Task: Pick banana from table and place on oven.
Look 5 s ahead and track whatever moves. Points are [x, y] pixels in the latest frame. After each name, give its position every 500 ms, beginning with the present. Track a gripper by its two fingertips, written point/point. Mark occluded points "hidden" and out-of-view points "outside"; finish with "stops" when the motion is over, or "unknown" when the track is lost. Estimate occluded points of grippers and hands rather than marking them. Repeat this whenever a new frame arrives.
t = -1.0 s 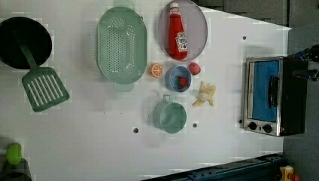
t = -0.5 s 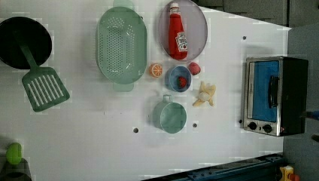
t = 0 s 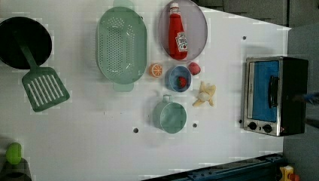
peeled toy banana: [205, 95] [205, 95] [205, 95] [205, 95] [205, 95] [209, 93] [247, 84] [290, 85] [310, 81] [308, 89] [312, 104]
black robot gripper: [293, 99]/[304, 121] [240, 87]/[251, 105] [222, 88]/[233, 105] [204, 89]/[215, 105] [197, 92]/[206, 102] [202, 93]/[208, 99] [240, 84]/[247, 92] [287, 84]/[293, 94] [308, 80]/[313, 90] [305, 88]/[311, 97] [311, 100]/[317, 111]

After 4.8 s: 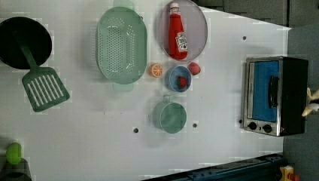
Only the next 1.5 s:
peeled toy banana: [314, 103] [308, 104] [302, 104] [297, 104]
black robot gripper: [310, 102]/[317, 111] [312, 97]/[317, 110] [313, 91]/[317, 109] [315, 86]/[317, 108]

